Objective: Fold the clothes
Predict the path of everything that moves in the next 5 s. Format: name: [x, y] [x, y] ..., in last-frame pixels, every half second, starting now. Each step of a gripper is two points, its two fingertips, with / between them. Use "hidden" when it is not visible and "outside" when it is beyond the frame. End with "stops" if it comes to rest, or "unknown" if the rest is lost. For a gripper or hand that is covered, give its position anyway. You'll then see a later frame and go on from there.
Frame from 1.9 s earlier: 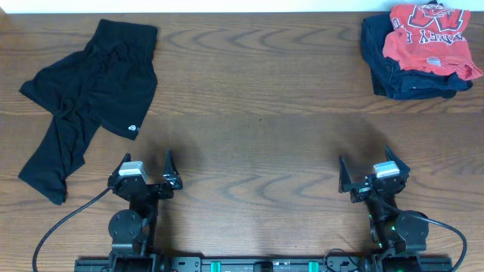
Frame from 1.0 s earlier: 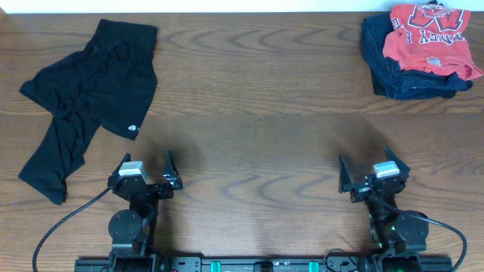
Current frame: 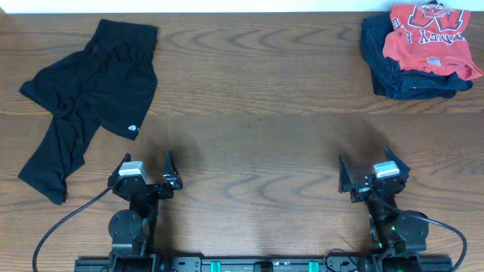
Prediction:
robot's left gripper: [130, 154]/[169, 151] [130, 154]/[169, 151] [130, 154]/[169, 151] [130, 154]/[169, 151] [130, 154]/[169, 151] [130, 154]/[169, 150] [127, 151]/[167, 147] [114, 120]/[159, 116] [125, 95]/[167, 96] [115, 92]/[153, 89] [102, 106]/[120, 97]
robot's right gripper: [341, 156]/[383, 146] [341, 156]/[383, 146] [341, 156]/[383, 146] [341, 156]/[383, 146] [341, 156]/[383, 146] [341, 156]/[383, 146] [345, 149]/[392, 137] [345, 121]/[393, 103] [325, 83]/[362, 66] [314, 86]/[345, 74] [314, 85]/[344, 74]

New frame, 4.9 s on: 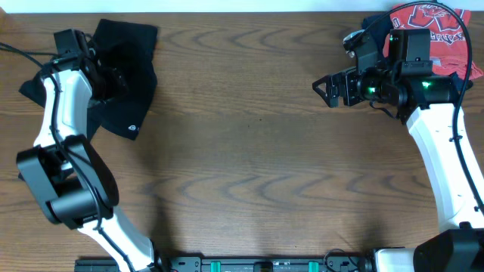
black t-shirt: [92, 98] [92, 98] [93, 98] [109, 96] [172, 97] [195, 99] [196, 100] [196, 100] [196, 100] [215, 102] [228, 101]
robot's left gripper: [97, 102]/[122, 91] [108, 127]/[120, 120] [114, 126]/[116, 125] [182, 105]/[183, 105] [276, 112]/[277, 112] [234, 97]/[265, 90] [184, 116]/[219, 109] [149, 127]/[186, 119] [146, 141]/[182, 136] [146, 140]/[182, 135] [174, 137]/[199, 135]
robot's right gripper: [314, 85]/[344, 74] [313, 86]/[344, 75] [312, 87]/[343, 76] [312, 86]/[343, 75] [321, 86]/[355, 80] [327, 85]/[361, 82] [299, 100]/[324, 97] [277, 116]/[296, 111] [284, 115]/[284, 115] [318, 114]/[318, 114] [333, 109]/[333, 109]

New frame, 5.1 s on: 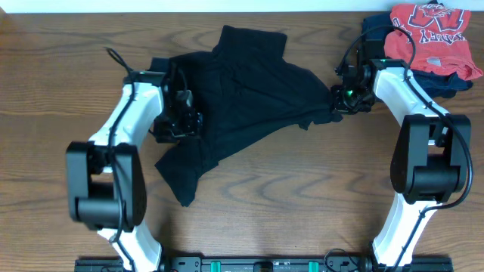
black t-shirt: [231, 101] [231, 101] [220, 93] [212, 84] [215, 89] [227, 112] [228, 113] [228, 113] [220, 109] [213, 105] [211, 102]
robot's left gripper: [179, 141]/[203, 139] [196, 150]/[197, 150] [156, 118]/[156, 118] [132, 95]/[133, 95] [97, 52]/[102, 51] [82, 63]/[91, 61] [143, 125]/[155, 123] [156, 132]/[170, 129] [141, 109]/[142, 109] [87, 66]/[88, 66] [82, 87]/[121, 78]
robot's right gripper: [333, 109]/[333, 109] [332, 109]/[332, 109] [328, 110]/[328, 110] [322, 111]/[322, 111] [326, 109]/[326, 109] [342, 110]/[342, 110] stops

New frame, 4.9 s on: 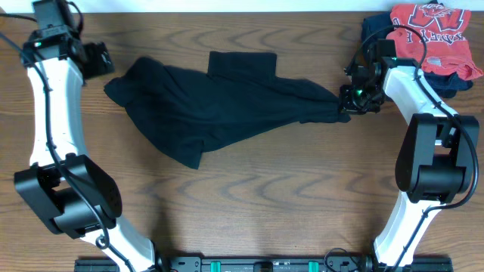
black t-shirt: [211, 102] [211, 102] [211, 102] [211, 102] [211, 102] [219, 85] [219, 87] [225, 83] [223, 52] [215, 19] [244, 57]
robot's left gripper: [64, 77]/[104, 67] [155, 134]/[191, 132] [181, 158]/[213, 158] [177, 159]/[203, 159] [187, 156]/[188, 156] [130, 112]/[131, 112] [62, 74]/[64, 74] [56, 68]/[58, 67] [98, 22]/[99, 22] outside [121, 75]/[122, 75]
robot's right gripper: [341, 110]/[341, 110] [341, 111]/[341, 111] [341, 110]/[341, 110] [341, 111]/[341, 111] [341, 110]/[341, 110] [350, 69]/[350, 69] [383, 29]/[383, 29] [415, 14]/[415, 14] outside outside [361, 20]/[361, 20]

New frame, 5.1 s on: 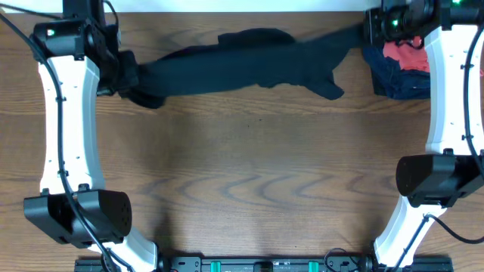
black t-shirt: [251, 66] [238, 76] [231, 95] [230, 108] stops
robot's left gripper: [124, 88]/[125, 87] [130, 132]/[131, 132] [138, 176]/[140, 176] [151, 193]/[151, 192] [147, 177]/[148, 177] [140, 159]/[141, 158] [122, 156]/[140, 146] [119, 156]/[142, 144] [115, 152]/[149, 136] [108, 98]/[142, 83] [107, 86]/[133, 76]
robot's right gripper: [360, 34]/[360, 34] [361, 73]/[361, 73] [355, 103]/[355, 103] [350, 139]/[350, 139] [346, 116]/[346, 116] [330, 96]/[330, 96] [329, 93]/[329, 93] [325, 89]/[332, 89] [320, 92]/[339, 91] [313, 44]/[336, 38] [292, 50]/[310, 42]

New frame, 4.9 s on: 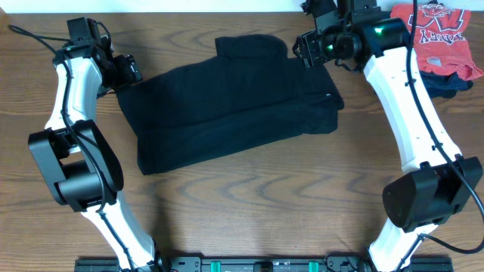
robot's left gripper: [108, 87]/[136, 76] [108, 88]/[134, 81] [112, 90]/[137, 85] [124, 92]/[130, 90] [130, 108]/[131, 108] [140, 108]/[141, 107] [141, 108]/[142, 107] [141, 108]/[142, 107] [140, 108]/[141, 107] [131, 116]/[131, 115] [113, 105]/[114, 105]
robot's right gripper: [294, 50]/[313, 42] [290, 54]/[305, 47] [291, 55]/[304, 49] [292, 49]/[304, 44] [279, 20]/[297, 12] [267, 40]/[283, 35] [269, 42]/[282, 40] [269, 45]/[283, 43] [277, 32]/[277, 32] [286, 28]/[286, 28] [297, 48]/[297, 48]

